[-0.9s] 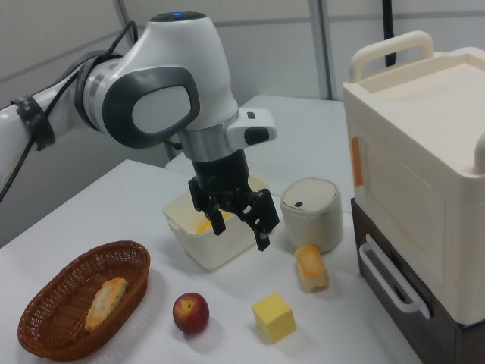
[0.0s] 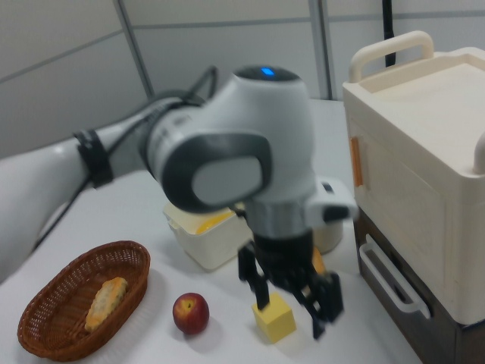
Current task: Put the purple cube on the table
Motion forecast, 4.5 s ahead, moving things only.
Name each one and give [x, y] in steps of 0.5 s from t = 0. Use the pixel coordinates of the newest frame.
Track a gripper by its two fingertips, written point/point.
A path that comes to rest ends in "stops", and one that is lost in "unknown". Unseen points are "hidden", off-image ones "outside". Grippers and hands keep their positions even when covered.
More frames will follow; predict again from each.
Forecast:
gripper: [318, 335]/[267, 309] outside outside outside outside outside outside [292, 334]/[263, 324] [287, 290]/[247, 281] [268, 253]/[228, 245]

